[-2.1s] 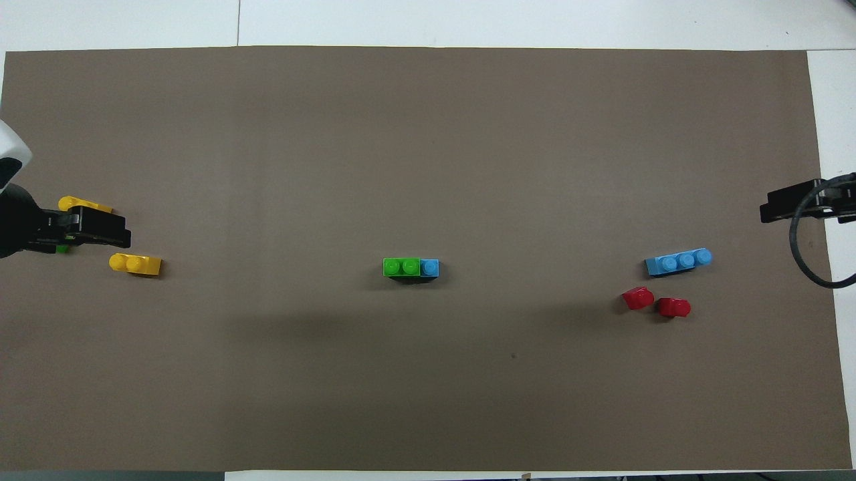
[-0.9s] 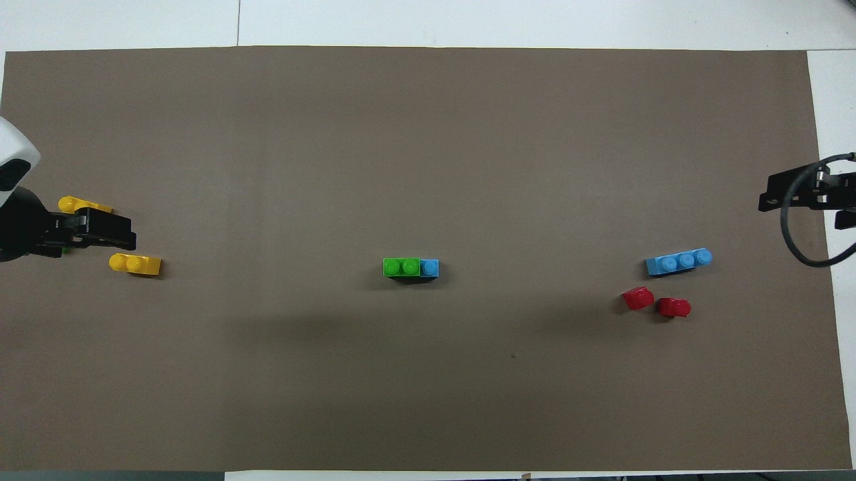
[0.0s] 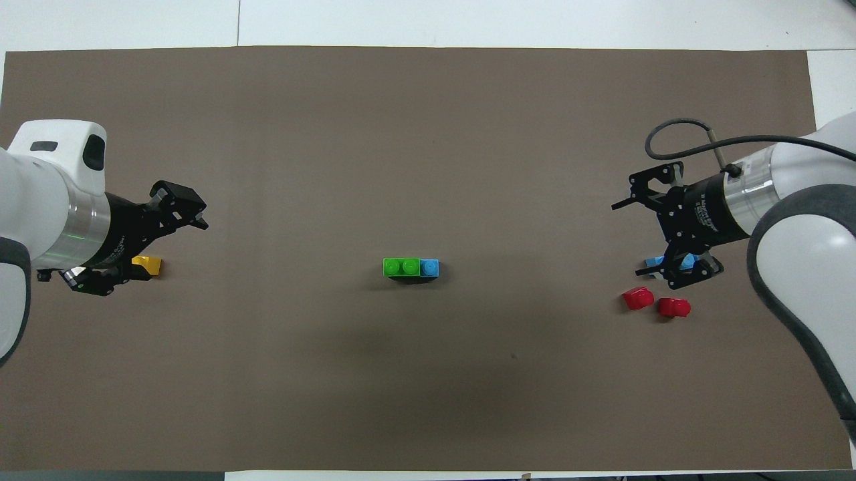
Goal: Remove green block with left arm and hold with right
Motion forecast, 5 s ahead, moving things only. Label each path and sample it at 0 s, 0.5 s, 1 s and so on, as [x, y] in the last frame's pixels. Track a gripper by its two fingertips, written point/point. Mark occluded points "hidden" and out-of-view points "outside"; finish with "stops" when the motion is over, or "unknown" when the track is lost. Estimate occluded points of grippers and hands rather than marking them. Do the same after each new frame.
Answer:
robot's left gripper: [198, 222]/[145, 268] [215, 223]/[181, 282] [238, 232]/[218, 291] [295, 237]/[286, 295] [337, 233]/[343, 289] [361, 239]/[373, 291] [377, 238]/[389, 288] [385, 241]/[397, 288] stops
robot's right gripper: [639, 268]/[616, 209] [562, 263]/[555, 205] [518, 277]/[512, 221] [492, 290]/[486, 236] [463, 298]/[458, 246] [453, 299]/[449, 249] [444, 302]/[441, 254] [437, 300]/[435, 252] stops

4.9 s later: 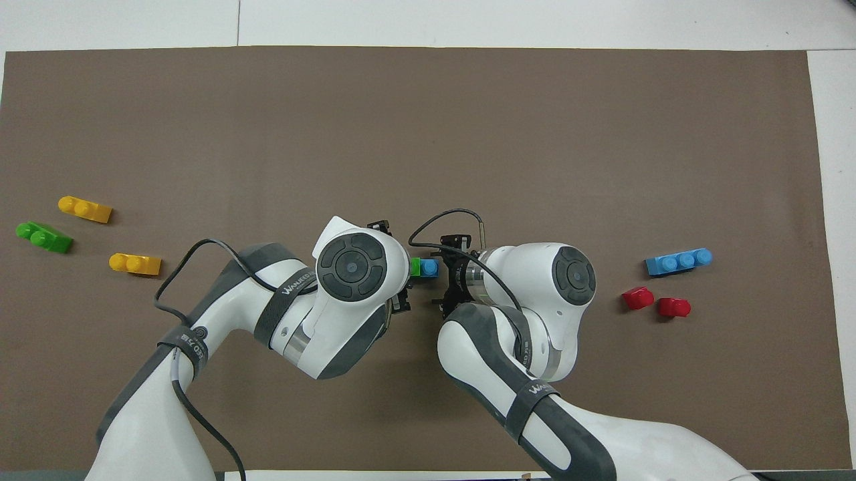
green block: [401, 267] [398, 279] [397, 280] [397, 281] hidden hidden [336, 251] [301, 240] [200, 227] [170, 219] [169, 213]
long blue block: [411, 269] [406, 280] [405, 281] [405, 281] [408, 279] [408, 278] [452, 253] [500, 245] [595, 242] [615, 243] [617, 244]
robot's left gripper: [388, 241]/[400, 288] [388, 241]/[400, 289] [384, 248]/[394, 294] [387, 256]/[393, 291] [393, 268]/[395, 286] [388, 263]/[391, 282] [343, 247]/[345, 267] [255, 219]/[254, 238] [187, 212]/[181, 231] [154, 204]/[146, 221] [170, 198]/[161, 214]
robot's right gripper: [436, 299]/[435, 256] [429, 290]/[428, 272] [429, 290]/[428, 273] [428, 290]/[428, 273] [430, 288]/[429, 270] [431, 287]/[430, 270] [470, 265]/[469, 247] [571, 246]/[567, 229] [622, 247]/[617, 230] [636, 248]/[631, 231] [634, 247]/[630, 230]

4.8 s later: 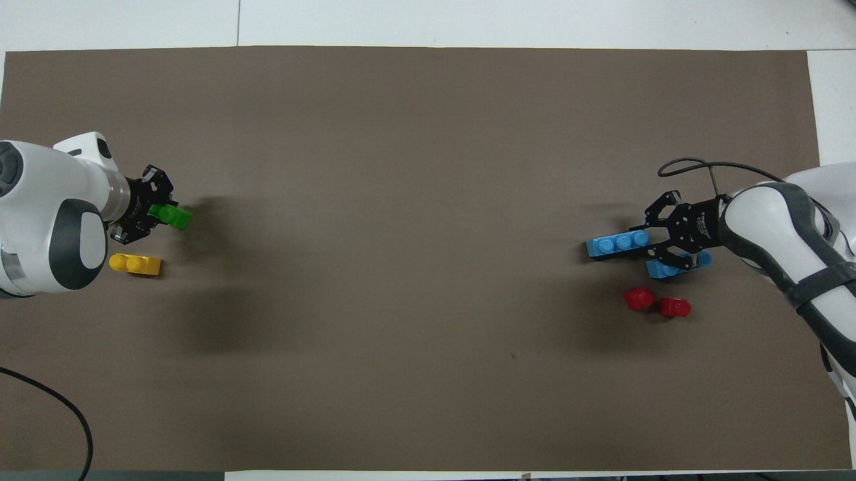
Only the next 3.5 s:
robot's left gripper: [169, 201]/[160, 218] [169, 195]/[160, 211] [175, 186]/[153, 215] [153, 174]/[111, 206] [130, 200]/[69, 216] [134, 229]/[63, 233] [116, 235]/[44, 240] [118, 233]/[46, 239]
robot's right gripper: [635, 247]/[630, 231] [634, 250]/[627, 226] [643, 244]/[633, 206] [654, 236]/[643, 194] [703, 236]/[682, 183] [741, 238]/[699, 190] [805, 238]/[739, 215] [834, 240]/[760, 229]

